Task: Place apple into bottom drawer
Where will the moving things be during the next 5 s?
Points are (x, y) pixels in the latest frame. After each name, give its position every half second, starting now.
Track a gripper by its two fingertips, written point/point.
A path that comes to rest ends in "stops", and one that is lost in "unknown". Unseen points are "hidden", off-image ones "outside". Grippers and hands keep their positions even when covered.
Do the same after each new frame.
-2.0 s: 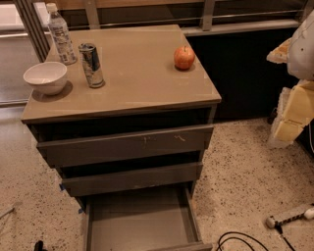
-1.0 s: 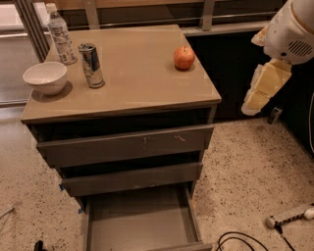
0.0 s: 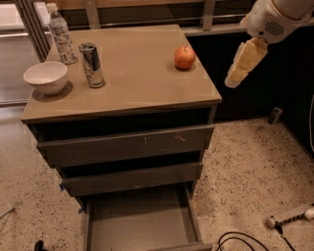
robot gripper with yellow fingers: (230, 84)/(241, 24) (221, 76)/(235, 21) (211, 69)/(229, 19) (203, 65)/(221, 20) (197, 70)/(213, 29) (187, 70)/(207, 32) (181, 69)/(202, 34) (179, 68)/(201, 35) (177, 69)/(198, 38) (174, 71)/(195, 40) (172, 70)/(185, 48)

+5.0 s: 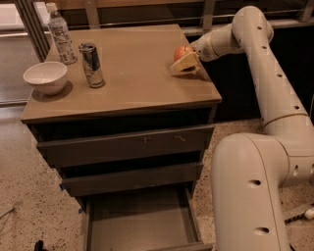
red apple: (184, 58) (184, 58) (184, 58) (183, 57) (181, 55) (185, 58) (183, 63) (186, 60) (190, 66) (188, 76) (187, 94)
robot gripper with yellow fingers: (172, 70)/(185, 48) (175, 66)/(181, 51) (175, 66)/(181, 51) (175, 65)/(180, 49) (174, 65)/(180, 46) (178, 68)/(184, 48) (176, 74)/(181, 53) (179, 72)/(184, 48) (182, 81)/(187, 52) (179, 90)/(184, 62) (180, 108)/(184, 80)

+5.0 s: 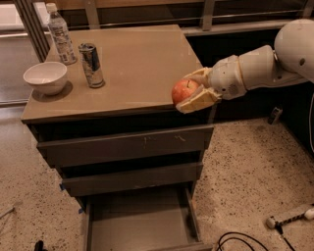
red apple: (187, 94) (181, 123) (177, 146) (176, 154) (173, 169) (169, 183) (170, 186) (171, 194) (169, 202) (167, 209) (165, 212)
robot gripper with yellow fingers: (180, 108)/(184, 80) (175, 137)/(178, 109) (171, 161)/(173, 134) (170, 169)/(172, 142) (168, 182)/(169, 157) (166, 196)/(165, 172) (166, 199)/(166, 175) (167, 206)/(167, 183) (166, 214)/(165, 192) (165, 220)/(163, 198) (164, 224)/(162, 202)

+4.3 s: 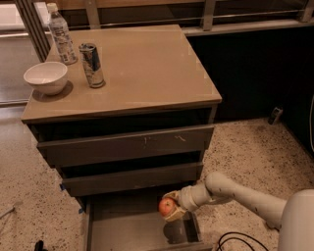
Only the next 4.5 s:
red apple: (167, 207) (166, 211) (164, 214) (162, 217) (159, 219) (158, 219) stops
robot gripper with yellow fingers: (166, 219)/(164, 197) (164, 223)/(162, 201) (163, 226)/(161, 204) (160, 229)/(159, 207) (158, 229)/(156, 209) (156, 229)/(155, 209) stops

